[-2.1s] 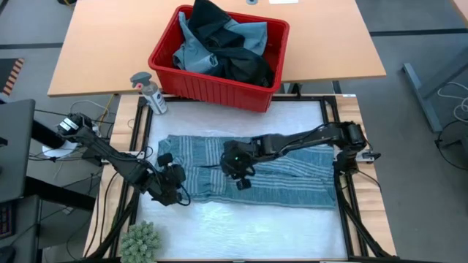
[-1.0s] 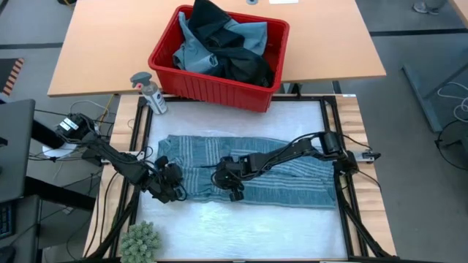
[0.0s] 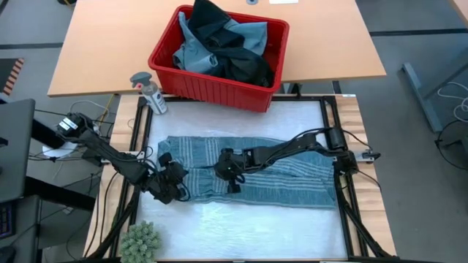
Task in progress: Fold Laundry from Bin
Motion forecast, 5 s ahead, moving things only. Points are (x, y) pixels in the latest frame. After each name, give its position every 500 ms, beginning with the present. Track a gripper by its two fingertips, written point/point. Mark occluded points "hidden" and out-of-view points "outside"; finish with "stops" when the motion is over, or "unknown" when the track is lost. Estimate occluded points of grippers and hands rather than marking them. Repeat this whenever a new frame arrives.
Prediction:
robot's left gripper: (189, 172)/(189, 172) (183, 169)/(183, 169) (183, 170)/(183, 170) (193, 170)/(193, 170) (192, 168)/(192, 168) (193, 168)/(193, 168) (193, 168)/(193, 168) (193, 168)/(193, 168) (196, 166)/(196, 166) (201, 171)/(201, 171) (203, 177)/(203, 177)
robot's right gripper: (218, 176)/(218, 175) (220, 176)/(219, 175) (217, 173)/(217, 172) (211, 190)/(211, 189) (209, 192)/(209, 186) (211, 191)/(210, 186) (211, 188)/(211, 188) (210, 196)/(210, 195) (209, 182)/(209, 182) (212, 174)/(212, 174) (215, 166)/(215, 166)

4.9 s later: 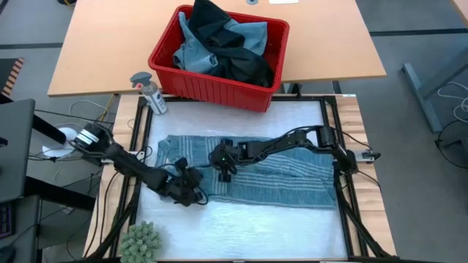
robot's left gripper: (203, 176)/(203, 176) (205, 167)/(205, 167) (207, 154)/(207, 154) (197, 158)/(197, 158) (187, 160)/(187, 160) (186, 162)/(186, 162) (187, 165)/(187, 165) (191, 164)/(191, 164) (192, 175)/(192, 175) (188, 171)/(188, 171) (196, 167)/(196, 167)
robot's right gripper: (214, 165)/(214, 165) (231, 156)/(231, 156) (269, 162)/(269, 162) (270, 165)/(270, 165) (254, 160)/(254, 160) (283, 160)/(283, 160) (318, 183)/(323, 182) (313, 192)/(324, 192) (308, 190)/(318, 190) stops

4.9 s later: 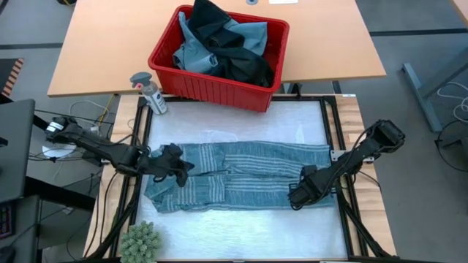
blue striped shirt: (238, 176) (238, 176) (239, 176) (231, 175) (223, 175) stops
robot's left gripper: (194, 166)/(194, 166) (203, 173)/(203, 173) (198, 178)/(198, 178) (185, 175)/(185, 175) (174, 174)/(174, 174) (174, 174)/(174, 174) (172, 176)/(172, 176) (212, 162)/(212, 162) (264, 169)/(264, 169) (284, 184)/(284, 184) (287, 177)/(287, 177)
robot's right gripper: (307, 191)/(317, 190) (307, 191)/(317, 190) (304, 193)/(315, 192) (305, 186)/(316, 185) (301, 180)/(312, 181) (299, 171)/(311, 170) (299, 173)/(311, 170) (298, 173)/(309, 170) (296, 173)/(307, 170) (296, 176)/(307, 173) (292, 179)/(304, 174)

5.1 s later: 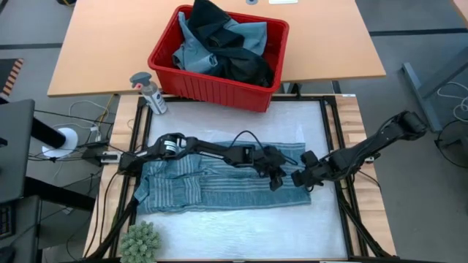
blue striped shirt: (222, 176) (222, 176) (224, 176) (225, 175) (225, 175) (226, 175) (226, 175) (222, 175) (212, 175) (203, 176) (199, 176)
robot's left gripper: (286, 175)/(286, 175) (286, 174)/(286, 174) (284, 173)/(284, 173) (284, 173)/(284, 173) (284, 173)/(284, 173) (284, 174)/(284, 174) (268, 153)/(268, 153) (235, 145)/(235, 145) (226, 154)/(226, 154) (220, 156)/(220, 156) (218, 157)/(218, 157)
robot's right gripper: (293, 179)/(305, 174) (294, 182)/(306, 176) (296, 177)/(310, 173) (298, 176)/(313, 173) (301, 177)/(311, 176) (305, 177)/(305, 177) (297, 174)/(298, 174) (291, 166)/(291, 166) (265, 165)/(265, 165) (232, 169)/(232, 168) (222, 176)/(222, 176)

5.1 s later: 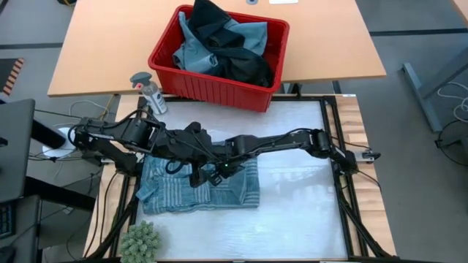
robot's left gripper: (218, 157)/(218, 157) (218, 157)/(218, 157) (214, 162)/(214, 162) (182, 139)/(182, 139) stops
robot's right gripper: (221, 176)/(222, 176) (215, 180)/(219, 175) (237, 167)/(243, 158) (229, 158)/(237, 151) (229, 166)/(237, 160) (233, 162)/(233, 162) (223, 155)/(223, 155) (214, 145)/(214, 145) (205, 152)/(209, 149) (209, 150)/(215, 146) (228, 181)/(235, 172)

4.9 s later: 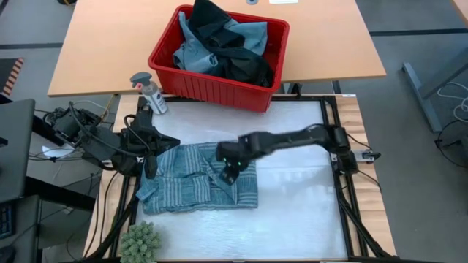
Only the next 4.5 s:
robot's left gripper: (180, 141)/(180, 141) (180, 141)/(180, 141) (180, 141)/(180, 141) (180, 141)/(180, 141) (180, 139)/(180, 139) (185, 140)/(185, 140) (208, 158)/(208, 158) (226, 182)/(226, 182) (220, 165)/(220, 165) (215, 163)/(215, 163)
robot's right gripper: (228, 174)/(234, 166) (231, 185)/(239, 178) (228, 181)/(235, 174) (228, 182)/(228, 182) (219, 200)/(220, 197) (215, 195)/(217, 187) (252, 169)/(258, 164) (257, 173)/(266, 170) (252, 168)/(260, 167) (245, 176)/(253, 175)

